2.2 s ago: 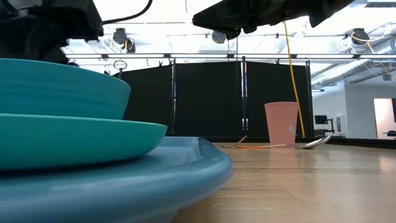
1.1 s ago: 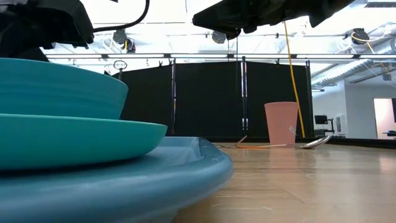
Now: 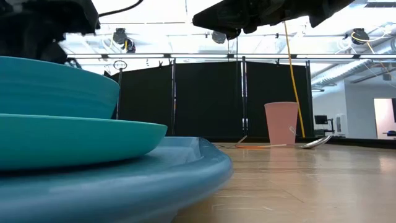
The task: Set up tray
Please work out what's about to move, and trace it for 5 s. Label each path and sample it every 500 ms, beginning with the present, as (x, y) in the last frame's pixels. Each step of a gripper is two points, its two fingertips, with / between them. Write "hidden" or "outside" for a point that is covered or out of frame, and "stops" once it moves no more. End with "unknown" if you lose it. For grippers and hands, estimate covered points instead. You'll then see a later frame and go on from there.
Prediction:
pink cup: (282, 124) (282, 124) (282, 124) (282, 124) (282, 124) (282, 124) (282, 124) (277, 123) (267, 113) (255, 100) (246, 69)
left gripper: (67, 87)/(46, 87) (107, 27)/(79, 36) (114, 17)/(75, 27) (115, 17)/(74, 27) (115, 17)/(74, 27) (115, 17)/(74, 27) (115, 17)/(74, 27) (115, 17)/(74, 27) (115, 17)/(74, 27) (114, 18)/(74, 27) (113, 20)/(72, 28)
right gripper: (193, 19)/(193, 24) (199, 51)/(202, 55) (227, 80)/(229, 81) (256, 90)/(259, 90) (265, 97)/(269, 95) (270, 104)/(274, 102) (271, 108)/(274, 107) (269, 107)/(271, 107) (262, 95)/(264, 94) (255, 81)/(256, 79) (258, 43)/(256, 41)

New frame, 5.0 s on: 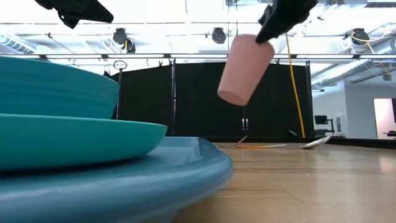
pink cup: (246, 69) (249, 34) (202, 50) (156, 65) (121, 79) (99, 90) (94, 90) (89, 90) stops

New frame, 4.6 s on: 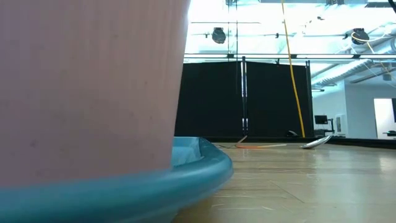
right gripper: outside outside outside (219, 27)/(220, 30) (219, 32)/(219, 35) (218, 37)/(219, 39) (218, 39)/(218, 41) (218, 40)/(218, 42) stops

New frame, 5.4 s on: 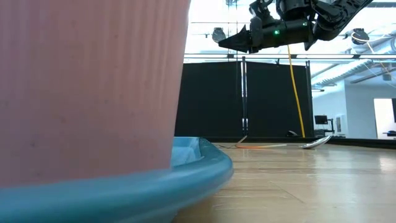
right gripper: (218, 43)/(219, 45) (218, 43)/(219, 46) (218, 44)/(219, 47) (218, 45)/(219, 47) (218, 46)/(219, 48) (218, 46)/(219, 49) (218, 47)/(219, 49) (218, 47)/(219, 50) (218, 48)/(220, 50) (217, 50)/(218, 52) (214, 53)/(215, 56)

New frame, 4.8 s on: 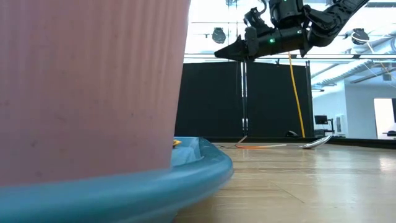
right gripper: (214, 53)/(215, 56) (213, 53)/(215, 56) (213, 51)/(215, 54) (213, 50)/(214, 53) (213, 48)/(214, 51) (213, 47)/(214, 51) (212, 46)/(214, 50) (213, 45)/(214, 49) (215, 44)/(216, 48) (214, 46)/(215, 50) (212, 51)/(213, 54)

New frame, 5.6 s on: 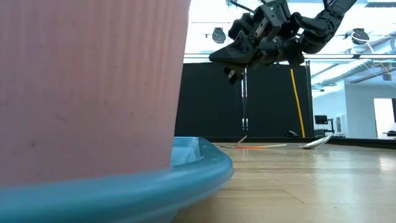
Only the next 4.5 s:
right gripper: (209, 56)/(210, 59) (209, 58)/(210, 61) (210, 59)/(211, 62) (211, 61)/(212, 64) (212, 63)/(213, 66) (201, 89)/(204, 92) (186, 106)/(189, 108) (175, 124)/(178, 125) (170, 129)/(173, 130) (165, 133)/(169, 134)

